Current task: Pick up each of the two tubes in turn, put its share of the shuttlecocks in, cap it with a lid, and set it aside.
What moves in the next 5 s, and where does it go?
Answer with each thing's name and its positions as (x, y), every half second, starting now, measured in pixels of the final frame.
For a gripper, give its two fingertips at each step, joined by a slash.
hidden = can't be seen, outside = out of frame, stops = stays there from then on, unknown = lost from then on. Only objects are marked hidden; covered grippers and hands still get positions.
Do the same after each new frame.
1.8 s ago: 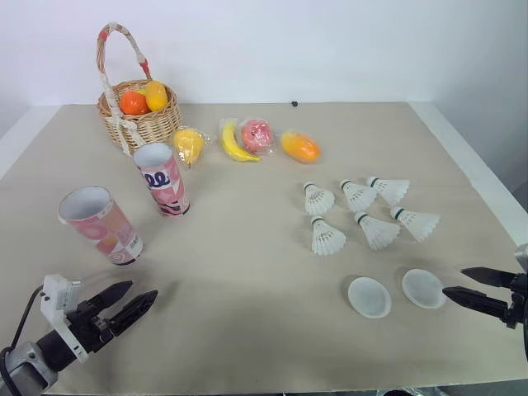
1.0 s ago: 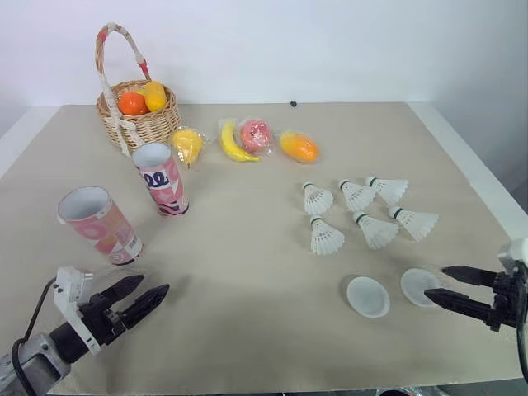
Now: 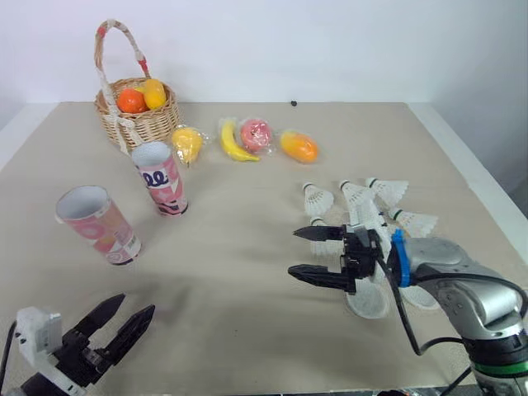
pink and orange patterned tube: (99, 225) (99, 225) (97, 224) (94, 222) (92, 221) (101, 216) (105, 225) (159, 234) (187, 242) (187, 252) (184, 260)
white shuttlecock: (327, 236) hidden hidden hidden (319, 235) (319, 235) (319, 235) (319, 235) (319, 235) (316, 233) (310, 231)
white shuttlecock: (318, 199) (316, 199) (314, 199) (313, 198) (311, 198) (311, 198) (311, 198) (311, 198) (310, 198) (304, 198) (299, 197)
white shuttlecock: (377, 230) (375, 230) (373, 230) (371, 230) (370, 229) (370, 229) (370, 229) (370, 229) (368, 229) (362, 227) (357, 226)
white shuttlecock: (357, 196) (355, 196) (353, 195) (351, 195) (350, 195) (350, 195) (350, 195) (350, 195) (350, 195) (344, 193) (339, 192)
white round plastic lid: (368, 298) (365, 298) (364, 297) (363, 297) (361, 296) (361, 296) (361, 296) (361, 296) (361, 296) (356, 295) (351, 293)
left gripper: (125, 294)/(154, 304) (61, 287)/(104, 285) (71, 267)/(115, 266) (82, 246)/(126, 248) (92, 226)/(137, 229) (101, 215)/(143, 218) (111, 217)/(146, 230) (173, 231)/(181, 259) (200, 243)/(198, 274) (199, 254)/(196, 287) (195, 263)/(191, 297)
right gripper: (293, 233)/(288, 271) (259, 237)/(257, 276) (259, 236)/(255, 278) (260, 235)/(254, 279) (260, 234)/(252, 280) (259, 234)/(250, 281) (261, 238)/(254, 285) (289, 243)/(282, 290) (318, 240)/(295, 265) (315, 235)/(294, 246) (305, 233)/(292, 235)

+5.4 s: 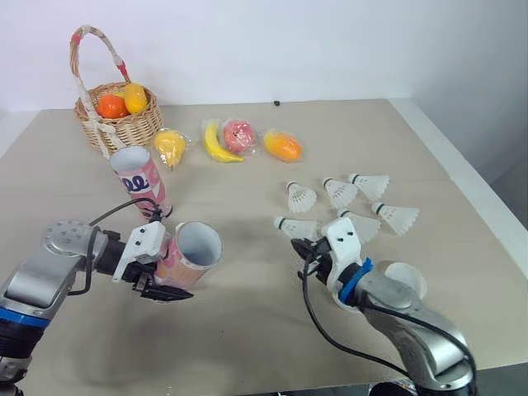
pink and orange patterned tube: (186, 259) (192, 259) (198, 258) (202, 259) (203, 260) (204, 262) (205, 263) (204, 263) (204, 263) (208, 263) (213, 261)
white shuttlecock: (298, 229) (266, 236) (235, 244) (210, 250) (211, 252) (212, 253) (212, 254) (212, 254) hidden hidden hidden
white shuttlecock: (300, 197) (304, 197) (307, 198) (308, 197) (302, 192) (296, 186) (283, 178) (262, 197) (236, 231) (219, 248) (225, 247)
white shuttlecock: (340, 192) (343, 193) (346, 193) (349, 194) (347, 193) (345, 193) (344, 192) hidden hidden (347, 193) (351, 195)
left gripper: (198, 262)/(194, 295) (204, 261)/(199, 295) (209, 261)/(204, 295) (214, 261)/(208, 295) (215, 262)/(209, 296) (216, 264)/(210, 297) (216, 265)/(210, 298) (216, 265)/(210, 298) (215, 265)/(210, 298) (219, 265)/(213, 298) (224, 264)/(219, 297)
right gripper: (299, 238)/(291, 240) (292, 225)/(284, 235) (284, 211)/(276, 229) (278, 200)/(271, 223) (282, 195)/(276, 210) (286, 190)/(280, 198) (280, 184)/(275, 187) (270, 205)/(265, 211) (251, 224)/(253, 249) (279, 226)/(280, 262) (360, 230)/(349, 253)

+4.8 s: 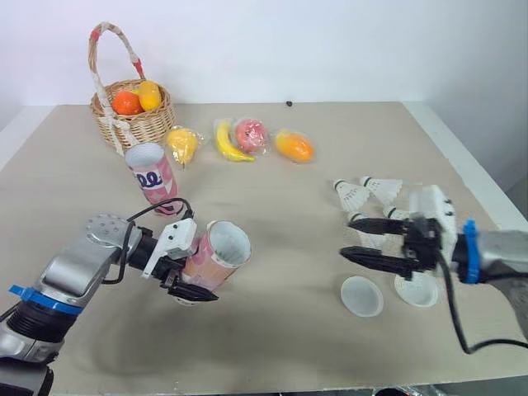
pink and orange patterned tube: (213, 262) (214, 260) (216, 260) (216, 261) (217, 262) (218, 260) (218, 260) (221, 249) (225, 248) (227, 249) (233, 248)
white shuttlecock: (370, 229) (368, 228) (361, 230) (349, 233) (306, 218) (261, 227) (236, 241) (235, 233) (237, 232) (237, 236) (243, 234)
white shuttlecock: (351, 195) (351, 195) (349, 194) (347, 194) (346, 194) (346, 194) hidden (341, 191) (341, 191) hidden (342, 191)
left gripper: (224, 265)/(219, 298) (224, 263)/(219, 296) (226, 264)/(221, 297) (227, 264)/(222, 298) (228, 265)/(223, 298) (228, 264)/(223, 297) (228, 264)/(223, 297) (232, 254)/(226, 287) (235, 253)/(229, 285) (236, 255)/(229, 287) (242, 252)/(236, 285)
right gripper: (347, 224)/(339, 252) (379, 239)/(365, 256) (367, 240)/(355, 251) (355, 242)/(348, 249) (315, 229)/(311, 235) (273, 233)/(273, 242) (239, 222)/(255, 263) (241, 210)/(249, 230) (235, 224)/(238, 229) (226, 236)/(230, 241) (242, 215)/(244, 220)

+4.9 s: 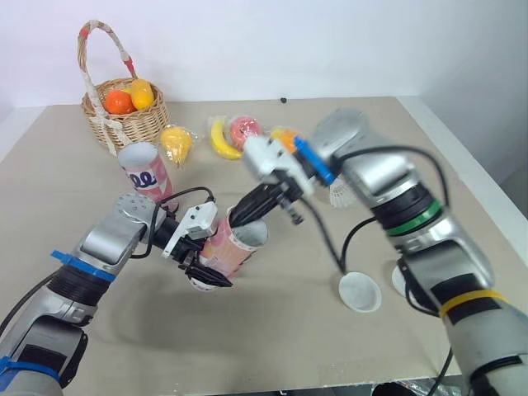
pink and orange patterned tube: (230, 247) (242, 248) (251, 248) (264, 249) (266, 244) (269, 238) (266, 240) (262, 243) (260, 244) stops
white shuttlecock: (241, 234) (250, 233) (252, 233) (266, 239) (269, 234) (271, 229) (268, 230) (264, 232) (262, 233) (260, 233) hidden
white round plastic lid: (360, 292) (360, 292) (358, 289) (356, 287) (353, 281) (349, 275) (320, 252) (291, 230) (262, 215) (259, 217) (261, 222)
left gripper: (239, 252)/(233, 285) (254, 252)/(251, 285) (268, 249)/(270, 282) (279, 249)/(283, 282) (281, 241)/(285, 274) (283, 234)/(287, 266) (281, 237)/(284, 269) (278, 240)/(281, 272) stops
right gripper: (229, 219)/(231, 225) (293, 205)/(295, 211) (340, 225)/(342, 238) (354, 240)/(358, 277) (347, 247)/(349, 269) (340, 255)/(340, 261) (307, 233)/(308, 239) (274, 212)/(276, 218) (243, 199)/(245, 205) (239, 202)/(243, 207) (242, 210)/(245, 215)

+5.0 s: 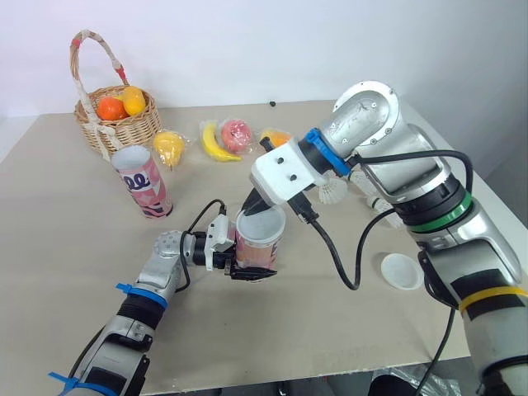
right gripper: (242, 210)/(245, 215) (241, 196)/(244, 201) (241, 201)/(245, 207) (243, 205)/(246, 211) (245, 203)/(248, 208) (251, 199)/(254, 204) (263, 192)/(266, 197) (275, 185)/(277, 191) (252, 203)/(254, 209) (236, 215)/(239, 220) (237, 214)/(240, 220)

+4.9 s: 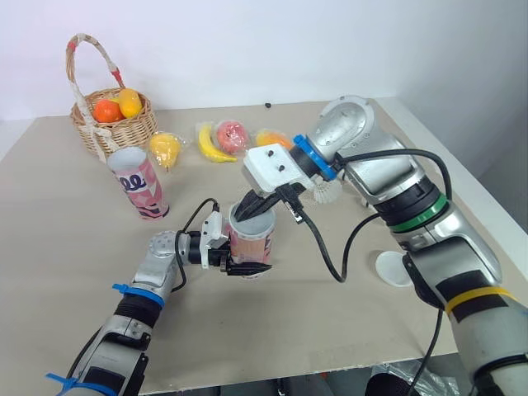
pink and orange patterned tube: (252, 239) (253, 239) (253, 239) (249, 240) (248, 246) (245, 250) (243, 248) (244, 246) (251, 241) (259, 237) (364, 190)
white round plastic lid: (252, 218) (253, 218) (254, 218) (250, 220) (249, 228) (245, 231) (244, 229) (244, 227) (252, 222) (259, 217) (379, 165)
left gripper: (270, 234)/(272, 266) (271, 235)/(274, 266) (271, 235)/(274, 267) (266, 236)/(268, 270) (258, 241)/(259, 284) (233, 245)/(234, 288) (188, 242)/(190, 286) (185, 248)/(185, 298) (194, 236)/(196, 284) (203, 224)/(208, 270) (234, 210)/(239, 253)
right gripper: (234, 215)/(238, 221) (247, 210)/(250, 216) (269, 206)/(271, 212) (312, 214)/(313, 219) (299, 239)/(298, 252) (294, 238)/(292, 278) (268, 247)/(265, 288) (247, 240)/(244, 281) (246, 236)/(243, 273) (245, 232)/(243, 264) (350, 186)/(332, 208)

